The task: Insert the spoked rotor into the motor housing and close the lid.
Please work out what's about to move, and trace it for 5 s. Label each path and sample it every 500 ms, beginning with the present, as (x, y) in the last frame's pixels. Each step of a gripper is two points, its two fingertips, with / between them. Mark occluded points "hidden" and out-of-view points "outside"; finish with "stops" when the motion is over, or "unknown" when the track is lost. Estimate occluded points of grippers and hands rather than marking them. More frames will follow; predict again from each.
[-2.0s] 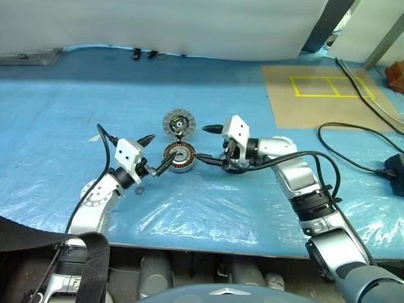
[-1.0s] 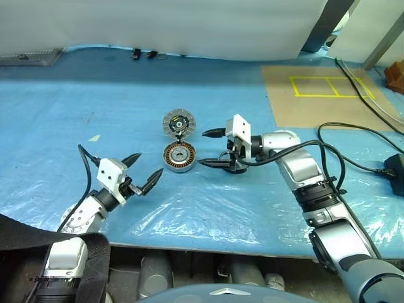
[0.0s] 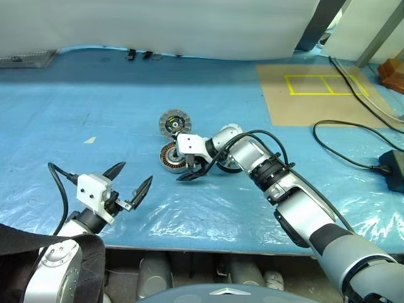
motor housing with copper coils: (176, 157) (176, 161) (175, 165) stops
round grey motor lid: (175, 124) (172, 127) (169, 131) stops
small metal washer: (136, 192) (136, 192) (136, 192) (136, 192) (136, 192) (136, 192) (136, 193) (135, 194) (136, 194) (165, 157) (174, 158)
left gripper: (126, 162)/(153, 175) (122, 166)/(149, 180) (118, 170)/(145, 185) (118, 173)/(144, 186) (125, 186)/(148, 198) (126, 183)/(150, 195) (129, 186)/(146, 195) (131, 189)/(142, 195) (134, 191)/(141, 195) (162, 154)/(169, 158) (170, 153)/(176, 159)
right gripper: (173, 153)/(176, 180) (173, 158)/(178, 185) (173, 163)/(181, 191) (169, 144)/(172, 175) (175, 137)/(172, 169) (177, 135)/(174, 165) (180, 131)/(175, 161) (182, 127)/(177, 156) (187, 126)/(181, 154) (193, 148)/(191, 172) (191, 150)/(188, 172)

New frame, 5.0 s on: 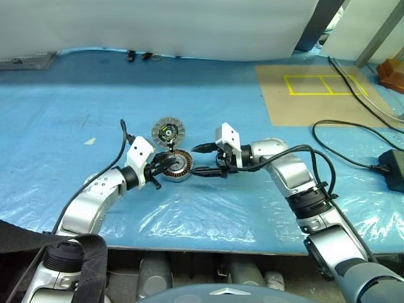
left gripper: (170, 153)/(176, 159) (175, 158)/(179, 162) (178, 159)/(181, 163) (177, 159)/(180, 163) (177, 159)/(180, 163) (175, 156)/(184, 164) (174, 155)/(177, 158) (177, 162)/(179, 164) (176, 159)/(178, 162) (175, 161)/(177, 163) (167, 169)/(169, 170)
right gripper: (191, 150)/(188, 172) (191, 147)/(186, 168) (191, 146)/(186, 167) (190, 144)/(186, 166) (191, 145)/(187, 165) (189, 143)/(186, 164) (189, 145)/(186, 167) (189, 145)/(186, 167) (189, 146)/(186, 167) (193, 141)/(190, 161) (223, 145)/(222, 163)

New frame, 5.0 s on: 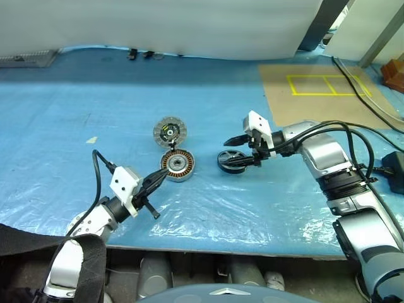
spoked rotor: (232, 162) (232, 162) (232, 162) (218, 160) (176, 158) (174, 159) (177, 161) (175, 162) stops
left gripper: (167, 169)/(169, 170) (169, 167)/(171, 169) (169, 169)/(171, 170) (160, 168)/(162, 170) (150, 174)/(152, 175) (150, 176)/(152, 177) (151, 175)/(153, 176) (157, 173)/(160, 175) (162, 170)/(165, 172) (158, 170)/(161, 172) (152, 173)/(155, 175)
right gripper: (223, 145)/(222, 163) (229, 146)/(226, 162) (232, 152)/(230, 167) (220, 151)/(218, 162) (179, 150)/(177, 160) (174, 150)/(172, 161) (178, 151)/(177, 163) (177, 151)/(180, 170) (181, 141)/(179, 157) (178, 144)/(175, 161) (176, 148)/(174, 166)

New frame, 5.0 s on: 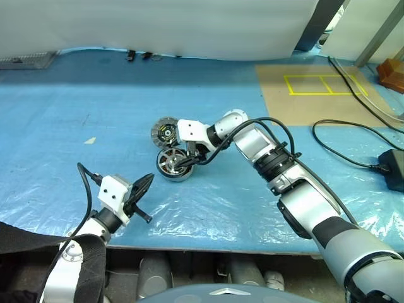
left gripper: (152, 173)/(155, 175) (153, 173)/(156, 175) (153, 173)/(156, 174) (153, 172)/(155, 174) (152, 172)/(155, 173) (151, 172)/(154, 174) (152, 171)/(155, 172) (153, 170)/(155, 172) (150, 162)/(152, 164) (146, 153)/(148, 155) (144, 132)/(146, 134)
right gripper: (176, 148)/(174, 166) (175, 148)/(175, 167) (173, 150)/(176, 169) (171, 146)/(172, 164) (173, 145)/(176, 164) (174, 145)/(179, 164) (172, 147)/(177, 165) (164, 150)/(164, 158) (169, 167)/(168, 171) (172, 165)/(171, 168) (166, 156)/(165, 159)

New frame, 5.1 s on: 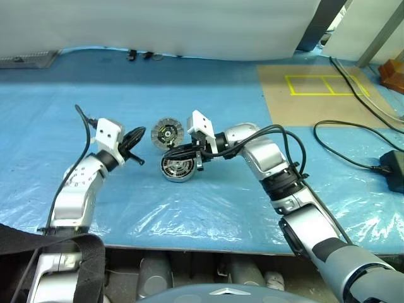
round grey motor lid: (168, 133) (175, 138) (185, 145) (188, 160) (185, 160) (184, 160) (182, 161) (180, 161) stops
left gripper: (143, 127)/(146, 129) (163, 128)/(165, 130) (191, 135)/(193, 137) (192, 152)/(193, 154) (172, 145)/(174, 146) (153, 167)/(154, 169) (147, 166)/(149, 168) stops
right gripper: (164, 154)/(163, 157) (180, 161)/(179, 165) (197, 165)/(197, 168) (188, 144)/(187, 147) (176, 135)/(174, 140) (179, 145)/(173, 163) (179, 152)/(175, 165) (178, 153)/(176, 164) (181, 146)/(176, 168) (178, 149)/(174, 168) (176, 148)/(172, 168)

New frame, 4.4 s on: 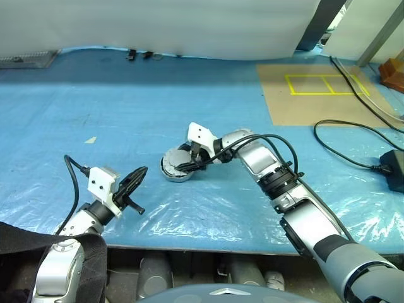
left gripper: (146, 166)/(148, 168) (146, 167)/(148, 168) (147, 167)/(149, 169) (147, 167)/(149, 169) (147, 169)/(149, 171) (148, 168)/(150, 170) (161, 163)/(163, 165) (175, 159)/(177, 161) (184, 156)/(186, 158) (181, 155)/(182, 157) (180, 155)/(182, 158)
right gripper: (178, 149)/(174, 168) (176, 148)/(173, 168) (175, 147)/(171, 167) (174, 147)/(171, 167) (174, 148)/(172, 168) (177, 148)/(176, 169) (178, 148)/(175, 171) (178, 148)/(173, 173) (180, 146)/(173, 170) (188, 138)/(179, 156) (194, 148)/(182, 163)

